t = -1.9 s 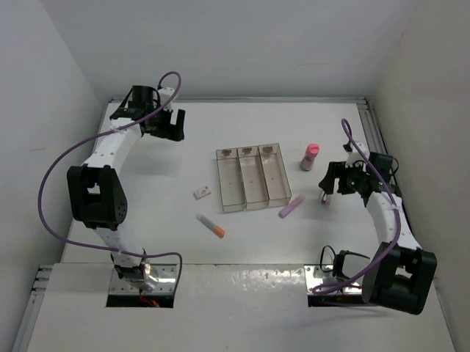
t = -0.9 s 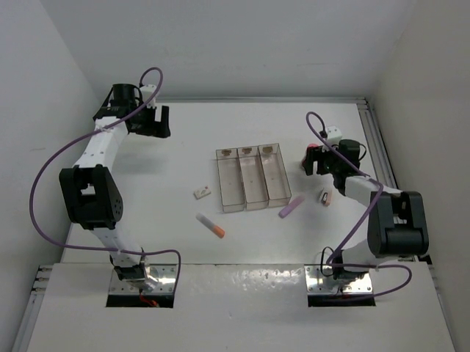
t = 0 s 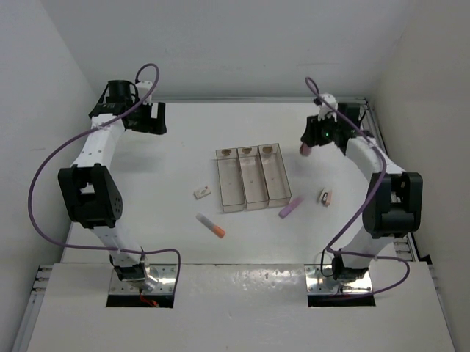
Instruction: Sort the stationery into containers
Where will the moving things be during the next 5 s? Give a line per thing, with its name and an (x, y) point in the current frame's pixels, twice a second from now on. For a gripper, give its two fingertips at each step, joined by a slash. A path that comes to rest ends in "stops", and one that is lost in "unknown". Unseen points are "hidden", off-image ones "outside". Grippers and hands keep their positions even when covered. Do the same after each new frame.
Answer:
pink-capped bottle: (308, 142) (276, 151) (275, 164) (277, 177) stops
white eraser: (202, 192) (202, 192) (202, 192) (202, 192) hidden hidden hidden (207, 136) (229, 142) (250, 147) (250, 165)
small pink stapler: (325, 197) (325, 197) (325, 197) (325, 197) (325, 197) (325, 197) (325, 197) (325, 197) (325, 196) (324, 195) (322, 175)
robot's left gripper: (143, 127)/(166, 130) (144, 129)/(165, 132) (143, 137)/(163, 141) (159, 148)/(177, 160) (194, 176)/(203, 192) (196, 183)/(204, 197) (196, 185)/(200, 190) (199, 141)/(204, 146) (226, 137)/(230, 143) (246, 146)/(249, 152) (247, 150)/(254, 162)
robot's right gripper: (303, 138)/(312, 135) (271, 145)/(278, 142) (267, 167)/(274, 165) (266, 170)/(277, 166) (305, 162)/(320, 161) (319, 187)/(339, 190) (320, 188)/(342, 192) (317, 191)/(335, 194) (315, 199)/(330, 201) (316, 198)/(324, 199) (315, 179)/(322, 180)

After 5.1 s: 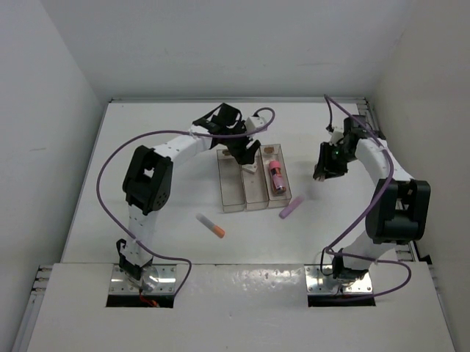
small pink stapler: (322, 173) (262, 149) (257, 163) (253, 179) stops
orange-capped highlighter: (210, 225) (210, 225) (210, 225) (210, 225) (210, 225) (210, 225) hidden (224, 175) (207, 149) (208, 148) (217, 152)
purple highlighter: (292, 206) (292, 206) (292, 206) (292, 206) (292, 206) (292, 206) (292, 206) (292, 206) (292, 206) (292, 208) (295, 217)
robot's left gripper: (247, 150)/(254, 162) (192, 101)/(208, 108) (176, 135)/(191, 138) (181, 150)/(189, 163) (204, 206)/(196, 222) (215, 219)/(207, 231) (212, 224)/(209, 228) (224, 177)/(224, 182) (207, 149)/(209, 153) (207, 148)/(209, 151) (218, 153)/(221, 155)
robot's right gripper: (315, 176)/(322, 177) (265, 154)/(271, 151) (252, 168)/(258, 162) (249, 166)/(263, 155) (304, 181)/(320, 181) (314, 194)/(330, 194) (314, 214)/(320, 198) (310, 209)/(303, 191) (305, 214)/(294, 200) (301, 208)/(294, 200) (302, 219)/(299, 214)

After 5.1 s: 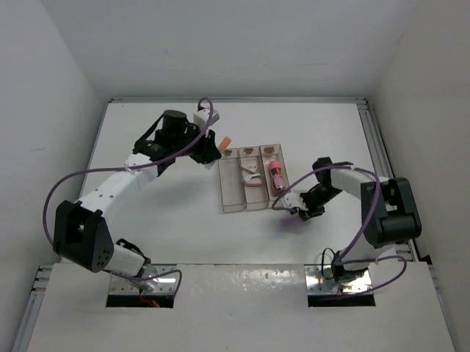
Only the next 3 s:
orange-capped highlighter: (219, 153) (224, 160) hidden (233, 181) stops
purple highlighter: (296, 219) (292, 203) (285, 181) (266, 164) (236, 166) (225, 176) (224, 175)
robot's left gripper: (218, 153)/(221, 155) (225, 165)/(229, 166) (226, 169)/(230, 169) (213, 155)/(235, 153) (170, 141)/(193, 135) (164, 146)/(188, 143) (156, 138)/(179, 135)
robot's right gripper: (303, 219)/(300, 215) (300, 214)/(301, 209) (289, 190)/(292, 187) (265, 168)/(269, 167) (236, 171)/(240, 172) (223, 166)/(239, 167) (296, 122)/(314, 124)

